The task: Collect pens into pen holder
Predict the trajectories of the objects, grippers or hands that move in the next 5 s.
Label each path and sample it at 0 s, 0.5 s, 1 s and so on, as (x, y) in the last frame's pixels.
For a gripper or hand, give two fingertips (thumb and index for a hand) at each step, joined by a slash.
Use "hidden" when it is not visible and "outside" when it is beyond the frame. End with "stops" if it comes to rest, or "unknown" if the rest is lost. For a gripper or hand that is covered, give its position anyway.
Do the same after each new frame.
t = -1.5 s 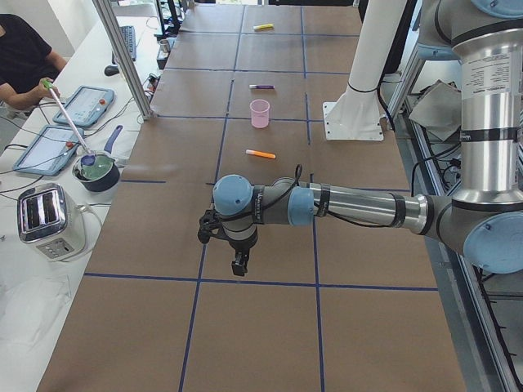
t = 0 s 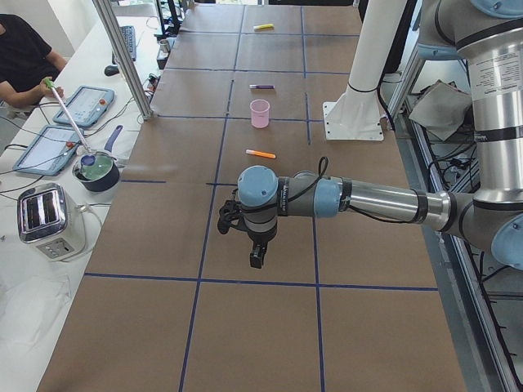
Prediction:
green highlighter pen: hidden hidden hidden (253, 216) (253, 216) (253, 217) (253, 217) (253, 217) (250, 194) (251, 155) (257, 117)
human hand on the left: (47, 79)/(56, 89) (47, 79)/(56, 89) (47, 79)/(56, 89) (47, 79)/(56, 89) (47, 79)/(56, 89) (47, 79)/(56, 89) (47, 79)/(56, 89) (47, 79)/(56, 89) (41, 77)/(52, 90) (35, 83)/(44, 97) (35, 99)/(35, 108)
robot's left gripper: (259, 263)/(267, 235) (260, 256)/(269, 230) (255, 237)/(267, 214) (244, 226)/(253, 205) (242, 225)/(253, 207) (242, 222)/(251, 207) (243, 222)/(250, 211) (245, 219)/(248, 215) (241, 199)/(244, 196) (245, 146)/(247, 143) (254, 105)/(256, 102)

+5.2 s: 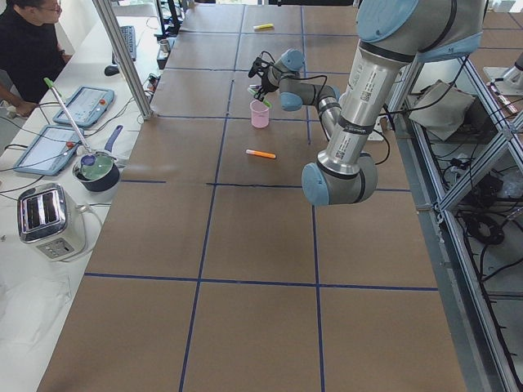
green highlighter pen: (260, 98) (257, 97) (257, 104) (259, 112) hidden hidden hidden hidden hidden hidden hidden
human hand on the left: (34, 106)/(31, 114) (37, 104)/(33, 111) (43, 96)/(44, 101) (49, 89)/(54, 93) stops
robot's left gripper: (256, 97)/(257, 94) (252, 96)/(254, 94) (250, 101)/(255, 91) (253, 105)/(259, 94) (252, 126)/(257, 114) (252, 132)/(258, 120) (253, 132)/(258, 119) stops
robot's right gripper: (280, 9)/(279, 4) (280, 9)/(279, 3) (279, 9)/(279, 4) (279, 12)/(278, 6) (272, 20)/(270, 13) (264, 26)/(262, 20) (262, 30)/(260, 25) (262, 32)/(260, 27) (262, 32)/(261, 28) (261, 31)/(261, 30) (253, 27)/(253, 25)

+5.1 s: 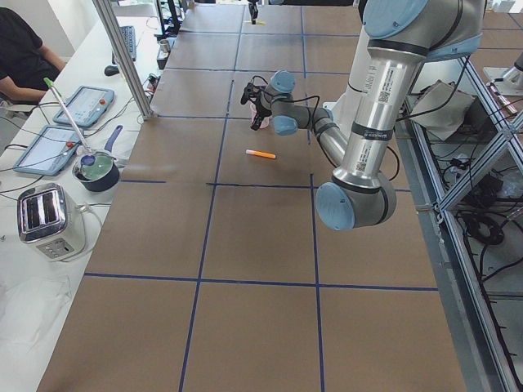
yellow highlighter pen: (255, 22) (254, 32) (252, 41) (252, 55) (253, 72) (254, 87) (256, 94) hidden hidden hidden hidden
orange highlighter pen: (261, 154) (261, 154) (261, 154) (261, 154) (261, 154) (261, 154) (261, 154) (261, 154) (260, 152) (259, 145) (258, 139)
robot's left gripper: (253, 128)/(258, 115) (253, 128)/(258, 115) (252, 131)/(258, 119) (254, 140)/(259, 129) (255, 145)/(261, 134) (255, 145)/(261, 134) (254, 147)/(260, 136) (253, 152)/(258, 142) (254, 157)/(258, 149) (255, 157)/(257, 153) (255, 151)/(256, 149)
robot's right gripper: (252, 26)/(252, 25) (252, 29)/(252, 28) (250, 38)/(250, 38) (250, 60)/(250, 60) (252, 77)/(252, 77) (251, 88)/(251, 87) (254, 93)/(255, 90) (260, 81)/(261, 78) (263, 70)/(264, 69) (264, 65)/(266, 64) (265, 63)/(266, 61)

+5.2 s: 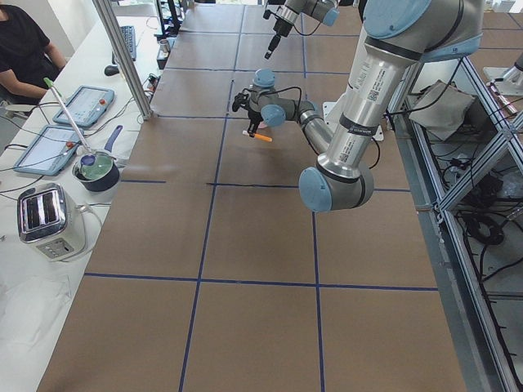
orange highlighter pen: (257, 136) (250, 109) (248, 95) (253, 103) (257, 110) hidden hidden hidden (259, 113) stops
robot's left gripper: (252, 137)/(253, 134) (241, 103)/(243, 100) (246, 93)/(247, 90) (248, 97)/(250, 93) (248, 99)/(251, 91) (247, 101)/(252, 90) (241, 122)/(247, 111) (237, 153)/(244, 142) (238, 168)/(246, 157) (239, 165)/(247, 154) (237, 165)/(246, 152)
robot's right gripper: (266, 60)/(267, 58) (266, 58)/(267, 56) (265, 59)/(267, 57) (264, 60)/(266, 58) (264, 60)/(266, 58) (264, 67)/(266, 63) (260, 81)/(262, 73) (257, 88)/(258, 78) (257, 88)/(258, 79) (260, 91)/(261, 82) (261, 92)/(262, 85)

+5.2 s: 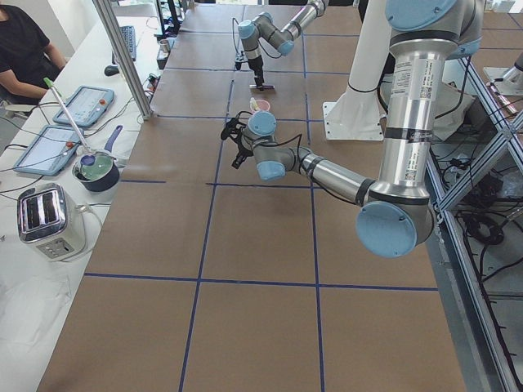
purple highlighter pen: (261, 87) (261, 84) (260, 81) (259, 78) (260, 76) (261, 78) (261, 90) (260, 102) (260, 112) stops
robot's left gripper: (236, 166)/(246, 152) (236, 166)/(246, 152) (236, 166)/(246, 152) (234, 171)/(244, 156) (223, 185)/(235, 172) (213, 207)/(227, 194) (214, 217)/(229, 204) (214, 217)/(230, 204) (214, 217)/(230, 203) (214, 218)/(230, 204) (216, 226)/(232, 210)
robot's right gripper: (262, 92)/(262, 85) (261, 91)/(262, 86) (261, 89)/(261, 87) (259, 81)/(259, 80) (261, 80)/(261, 79) (260, 77)/(260, 76) (256, 84)/(256, 82) (257, 88)/(257, 87) (257, 89)/(259, 83) (254, 81)/(254, 76) (252, 71)/(252, 64)

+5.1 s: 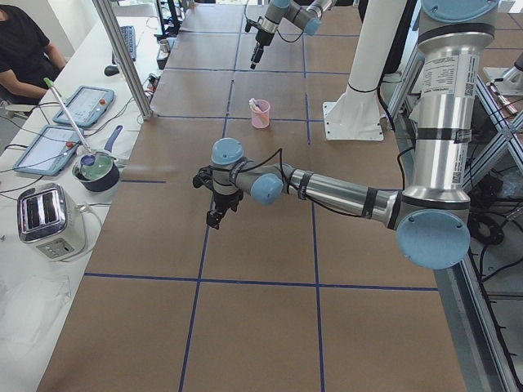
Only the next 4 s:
robot's left gripper: (217, 228)/(233, 212) (221, 240)/(235, 220) (228, 247)/(237, 223) (239, 254)/(246, 228) (241, 252)/(248, 226) (240, 262)/(245, 234) (245, 262)/(251, 234) (247, 264)/(253, 236) (248, 259)/(255, 231)
robot's right gripper: (252, 69)/(252, 62) (253, 47)/(251, 39) (255, 21)/(253, 15) (262, 8)/(259, 3) (267, 4)/outside (269, 3)/outside (272, 3)/outside stops

